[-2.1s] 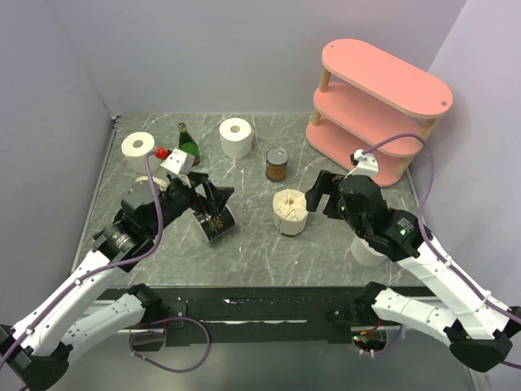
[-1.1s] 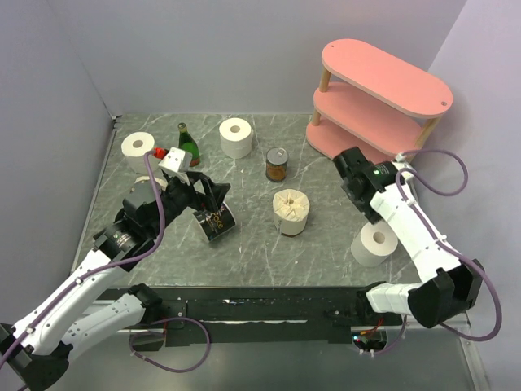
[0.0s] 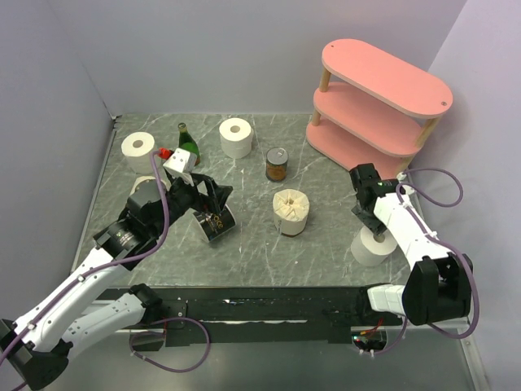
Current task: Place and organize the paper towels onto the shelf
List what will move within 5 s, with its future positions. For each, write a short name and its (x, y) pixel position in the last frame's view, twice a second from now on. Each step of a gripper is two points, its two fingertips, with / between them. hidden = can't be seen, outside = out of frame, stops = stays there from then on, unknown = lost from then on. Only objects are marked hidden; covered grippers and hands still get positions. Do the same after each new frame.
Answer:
white paper towel roll: (374, 244) (360, 227) (348, 209) (350, 186) (391, 106) (433, 75) (428, 69) (433, 70) stops
robot's left gripper: (205, 176)/(231, 187) (208, 178)/(234, 189) (209, 178)/(235, 189) (209, 179)/(235, 190) (209, 179)/(235, 190) (209, 178)/(234, 190) (207, 178)/(233, 189) (204, 177)/(231, 188) (194, 172)/(222, 182) stops
robot's right gripper: (366, 220)/(379, 232) (361, 217)/(372, 223) (338, 198)/(349, 198) (335, 180)/(346, 176) (364, 112)/(379, 107) (407, 76)/(424, 70) (402, 71)/(417, 65) (411, 72)/(427, 67) stops

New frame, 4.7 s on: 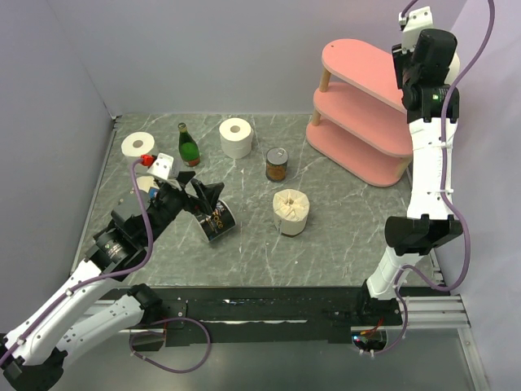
robot's left gripper: (195, 172)/(222, 183) (195, 172)/(223, 183) (195, 172)/(223, 183) (195, 172)/(223, 183) (197, 173)/(225, 183) (191, 163)/(219, 161) (211, 138)/(230, 121) (223, 152)/(236, 137) (221, 144)/(235, 129) (220, 143)/(233, 129) (224, 141)/(234, 132)
robot's right gripper: (409, 71)/(427, 66) (408, 70)/(426, 65) (407, 68)/(430, 62) (404, 68)/(428, 61) (364, 113)/(388, 111) (309, 181)/(325, 180) (312, 193)/(327, 191) (312, 194)/(327, 193) (311, 198)/(327, 196) stops

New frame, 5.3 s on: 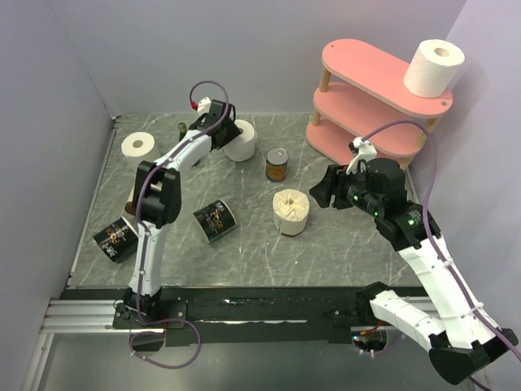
white paper towel roll: (239, 140) (265, 123) (301, 155) (323, 190) (325, 193) (325, 193) (325, 193) (325, 193) (325, 193) (325, 192) (336, 153)
robot's left gripper: (225, 141)/(236, 133) (248, 123)/(262, 118) (308, 156)/(323, 154) (308, 186)/(323, 186) (299, 157)/(324, 155) (213, 140)/(244, 140) (192, 157)/(224, 158) (187, 153)/(219, 153) stops
robot's right gripper: (310, 190)/(327, 188) (332, 179)/(353, 179) (352, 178)/(373, 182) (352, 186)/(373, 189) (345, 187)/(366, 191) (328, 185)/(349, 186) (309, 183)/(327, 181) (307, 184)/(324, 182) (308, 185)/(323, 184) (312, 187)/(323, 185) (316, 151)/(327, 144)

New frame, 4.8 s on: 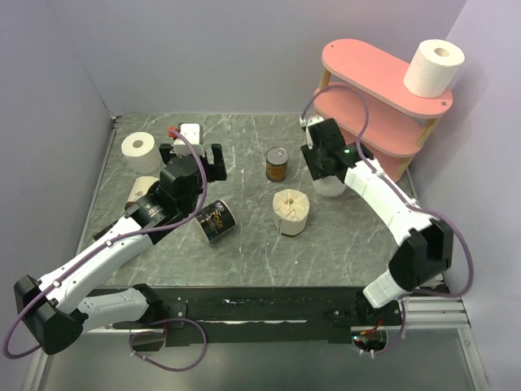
white paper towel roll: (330, 173) (350, 111) (367, 88) (384, 65) (384, 62) (390, 57) (392, 51) stops
robot's left gripper: (188, 154)/(220, 154) (189, 155)/(221, 155) (191, 155)/(223, 156) (191, 155)/(223, 156) (191, 155)/(223, 156) (191, 155)/(223, 156) (189, 154)/(222, 155) (186, 154)/(219, 154) (157, 146)/(189, 136) (112, 139)/(132, 122) (122, 162)/(137, 145)
robot's right gripper: (316, 172)/(327, 167) (332, 119)/(343, 110) (356, 70)/(369, 59) (364, 71)/(377, 61) (363, 73)/(375, 63) (366, 66)/(382, 53) (367, 62)/(388, 46) (312, 107)/(331, 92) (291, 180)/(320, 169) (296, 201)/(323, 194) (296, 201)/(324, 193)

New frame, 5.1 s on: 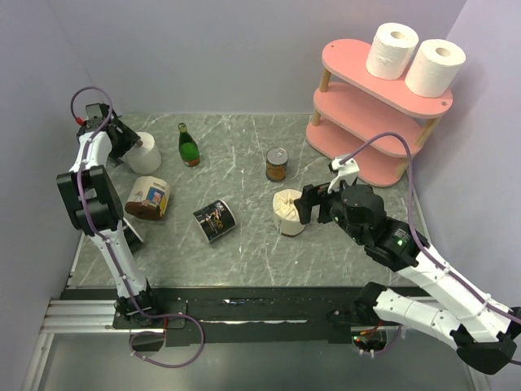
white paper towel roll: (142, 152) (140, 149) (132, 139) (173, 135) (248, 161) (303, 169) (333, 179) (331, 195) stops
robot's left gripper: (123, 162)/(137, 145) (127, 158)/(136, 148) (119, 148)/(128, 138) (170, 132)/(184, 125) (227, 160)/(241, 158) (295, 160)/(309, 161) (317, 178)/(331, 179) (316, 170)/(337, 171) (254, 124)/(284, 124) (203, 173)/(234, 179) (193, 172)/(225, 178)
robot's right gripper: (295, 200)/(323, 192) (294, 201)/(322, 192) (296, 199)/(324, 191) (312, 198)/(342, 192) (328, 198)/(357, 197) (339, 197)/(368, 200) (342, 197)/(370, 201) (336, 197)/(365, 199) (315, 194)/(344, 191) (315, 176)/(340, 177) (314, 178)/(336, 182)

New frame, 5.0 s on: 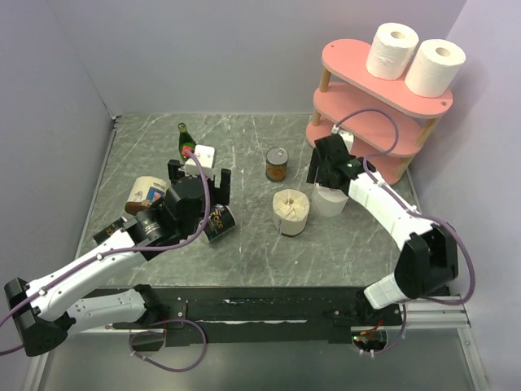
white paper towel roll: (331, 195) (331, 195) (331, 194) (331, 193) (331, 157) (334, 93) (347, 43) (351, 40) (351, 43) (351, 46) (352, 42)
robot's right gripper: (315, 178)/(336, 183) (313, 176)/(333, 182) (314, 177)/(334, 185) (318, 179)/(331, 182) (315, 166)/(327, 165) (320, 91)/(333, 84) (325, 53)/(336, 43) (330, 52)/(341, 41) (332, 54)/(342, 44) (333, 58)/(343, 48) (334, 53)/(347, 41)

